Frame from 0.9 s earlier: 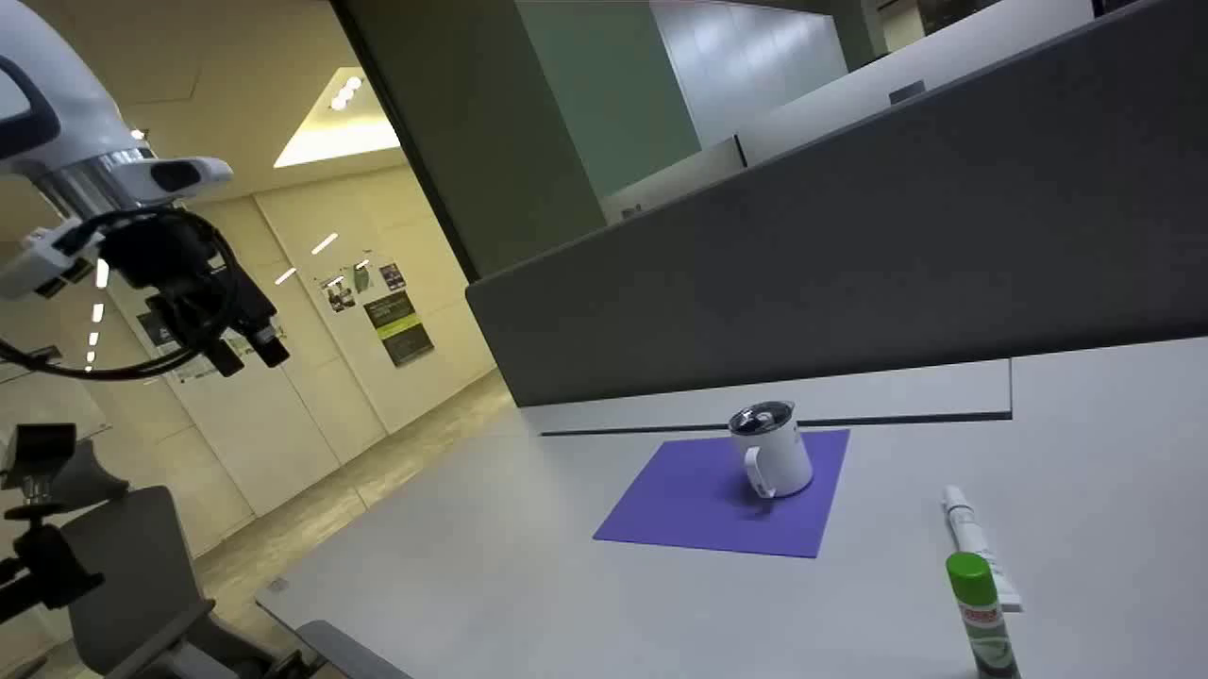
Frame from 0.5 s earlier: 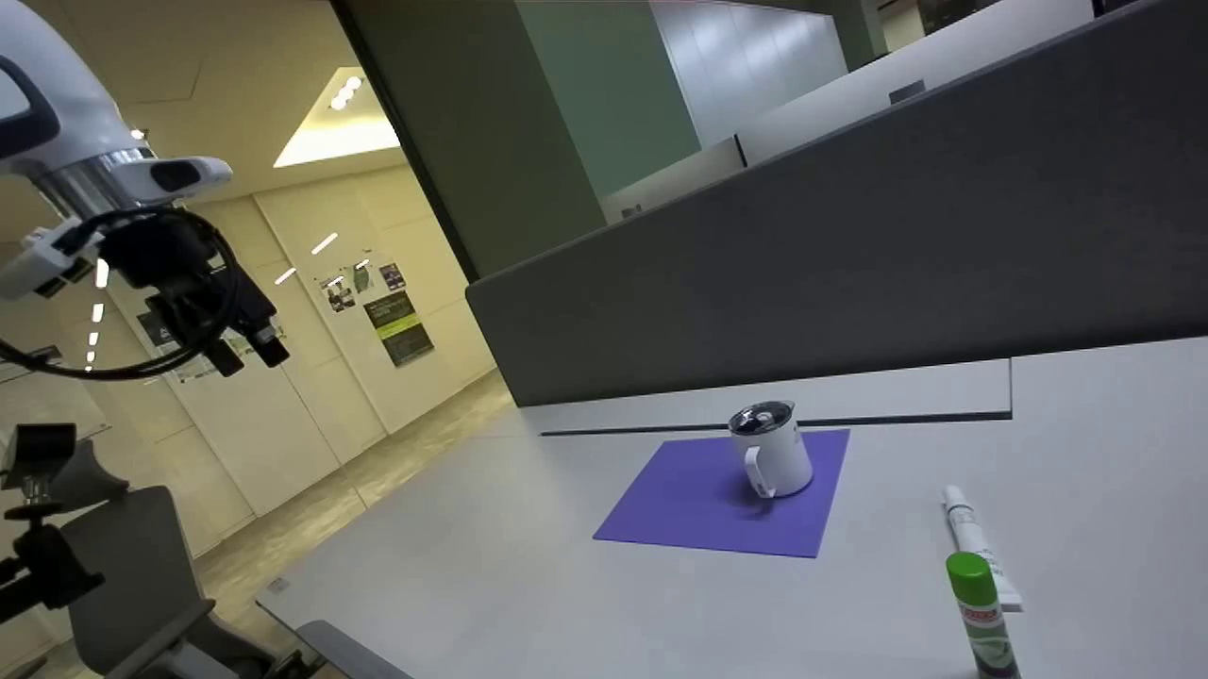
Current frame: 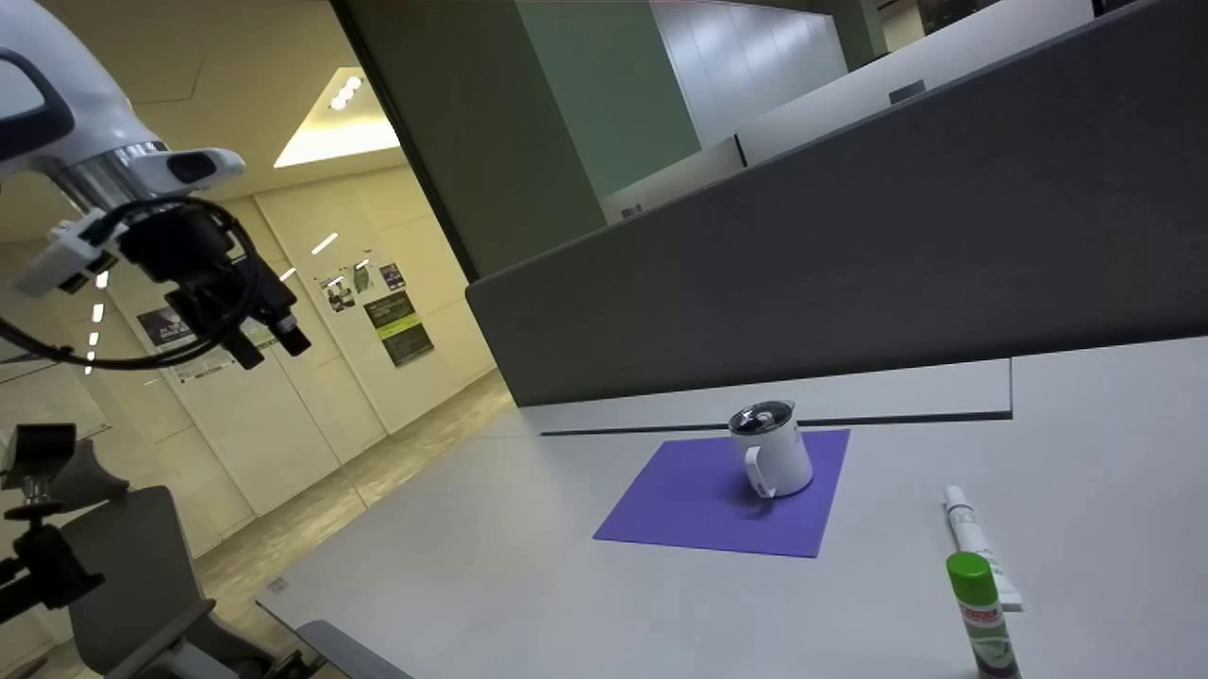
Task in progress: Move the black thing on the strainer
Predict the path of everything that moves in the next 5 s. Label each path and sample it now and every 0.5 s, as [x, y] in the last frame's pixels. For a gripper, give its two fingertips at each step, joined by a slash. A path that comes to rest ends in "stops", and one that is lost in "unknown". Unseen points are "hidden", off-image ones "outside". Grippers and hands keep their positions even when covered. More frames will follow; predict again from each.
gripper: [301, 348]/[257, 361] [488, 308]/[433, 334] [632, 306]/[570, 336] [632, 305]/[570, 335] [648, 303]/[587, 332] [687, 312]/[640, 335] [701, 363]/[684, 370] [715, 400]/[715, 400] [717, 399]/[716, 399] [728, 402]/[728, 402] [746, 416]/[745, 416]

